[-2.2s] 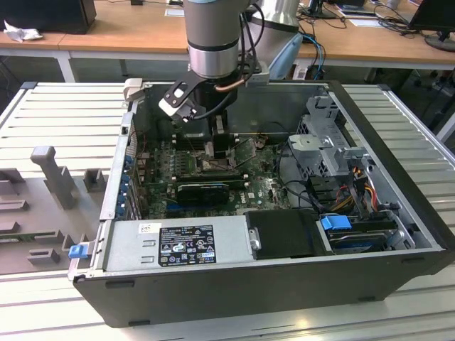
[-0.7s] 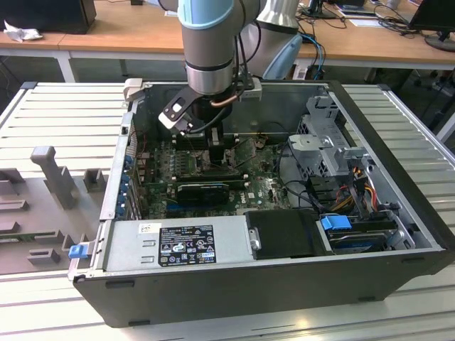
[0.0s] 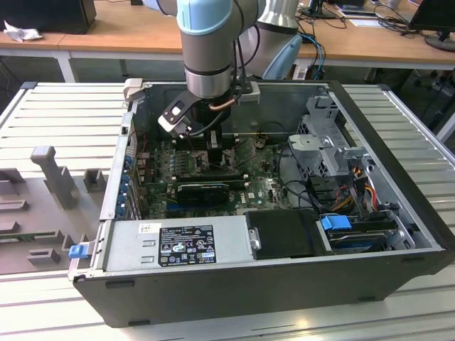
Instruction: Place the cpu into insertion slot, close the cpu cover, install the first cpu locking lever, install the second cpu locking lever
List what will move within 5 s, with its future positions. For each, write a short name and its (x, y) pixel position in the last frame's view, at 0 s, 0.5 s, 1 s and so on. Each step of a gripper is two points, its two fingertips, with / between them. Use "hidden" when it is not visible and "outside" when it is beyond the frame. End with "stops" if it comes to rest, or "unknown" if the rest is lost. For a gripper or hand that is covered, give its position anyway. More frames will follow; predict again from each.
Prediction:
gripper: (215, 168)/(213, 154) (215, 170)/(214, 155) (215, 170)/(214, 156) (215, 171)/(214, 154) (216, 169)/(214, 153) (215, 163)/(214, 154) (215, 157)/(215, 157) (215, 156)/(215, 156) stops

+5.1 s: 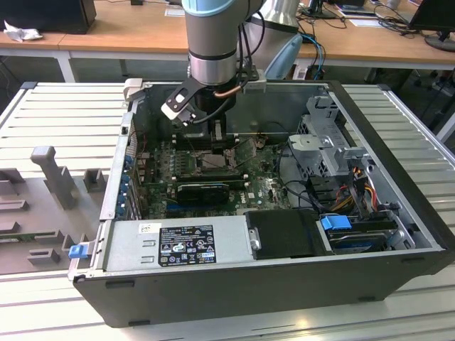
gripper: (218, 154)/(218, 154) (218, 153)/(218, 152) (218, 151)/(218, 151) (218, 150)/(218, 150) (221, 150)/(221, 150) (222, 148)/(222, 147) (226, 146)/(226, 146) (229, 146)/(229, 146) (229, 144)/(229, 144) (230, 141)/(230, 141) (230, 139)/(230, 139)

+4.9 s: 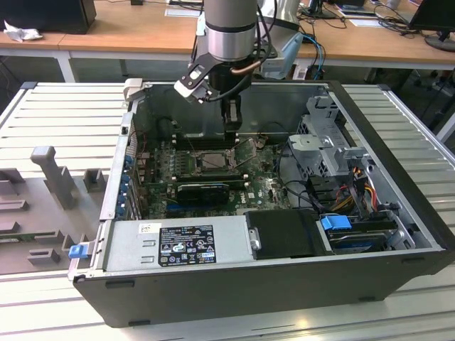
gripper: (230, 139)/(230, 139) (232, 139)/(232, 139) (239, 139)/(239, 139) (242, 139)/(242, 139) (243, 139)/(243, 139) (243, 139)/(243, 139) (244, 139)/(244, 139) (245, 139)/(245, 139) (246, 139)/(245, 139) stops

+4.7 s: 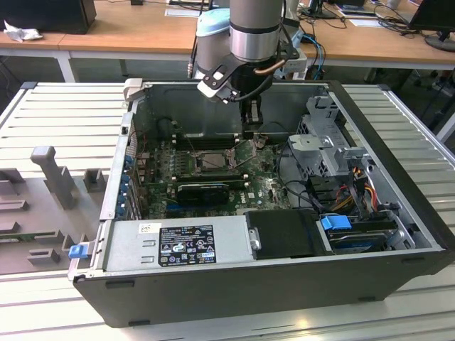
metal CPU socket cover: (243, 153) (243, 153) (243, 153) (243, 153) (243, 153) (243, 153) (243, 153) (242, 152) (237, 151) (234, 150) (233, 149)
gripper: (247, 139)/(247, 139) (249, 139)/(249, 139) (250, 139)/(250, 139) (253, 140)/(253, 139) (257, 143)/(257, 143) (261, 144)/(261, 144) (264, 146)/(264, 145) (263, 148)/(263, 148) (255, 148)/(255, 148) (250, 148)/(250, 148) (248, 148)/(247, 148)

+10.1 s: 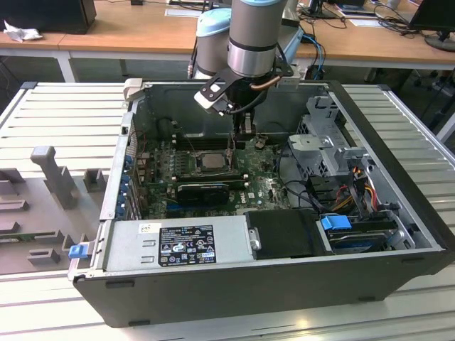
metal CPU socket cover: (229, 149) (221, 155) (214, 161) stops
gripper: (239, 149)/(239, 148) (237, 149)/(237, 149) (236, 149)/(236, 149) (234, 149)/(234, 149) (232, 149)/(232, 149) (229, 152)/(229, 152) (224, 155)/(224, 155) (216, 155)/(216, 155) (212, 155)/(212, 155) stops

